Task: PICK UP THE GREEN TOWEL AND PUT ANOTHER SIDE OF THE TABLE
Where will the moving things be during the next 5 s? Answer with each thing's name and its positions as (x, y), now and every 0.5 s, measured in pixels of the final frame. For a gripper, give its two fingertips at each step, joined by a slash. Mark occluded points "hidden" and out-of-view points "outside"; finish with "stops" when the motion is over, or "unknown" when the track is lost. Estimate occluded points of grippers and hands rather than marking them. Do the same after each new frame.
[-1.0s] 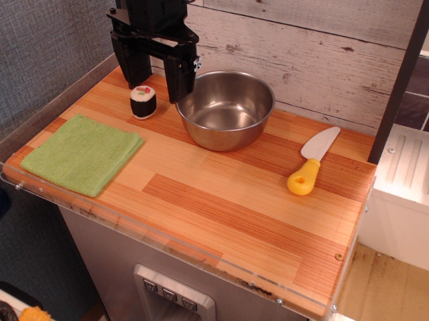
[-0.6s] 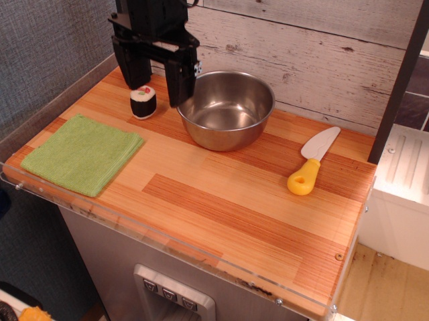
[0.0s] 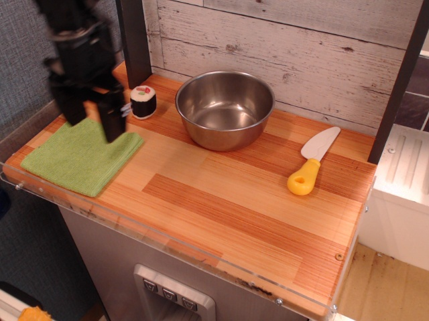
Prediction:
green towel: (82, 154) (82, 154) (82, 154) (83, 154) (83, 154) (112, 156) (160, 160) (212, 177) (239, 194) (235, 201) (232, 207)
steel bowl: (225, 110) (225, 110) (225, 110) (225, 110) (225, 110) (226, 110) (228, 109) (252, 113) (267, 118) stops
black robot gripper: (76, 123)/(113, 140) (47, 135)/(84, 150) (36, 142)/(71, 156) (54, 145)/(88, 159) (72, 148)/(105, 163) (100, 151)/(134, 166) (148, 154)/(184, 171) (199, 168)/(238, 187) (224, 187)/(265, 208) (221, 193)/(262, 215) (217, 177)/(263, 198)

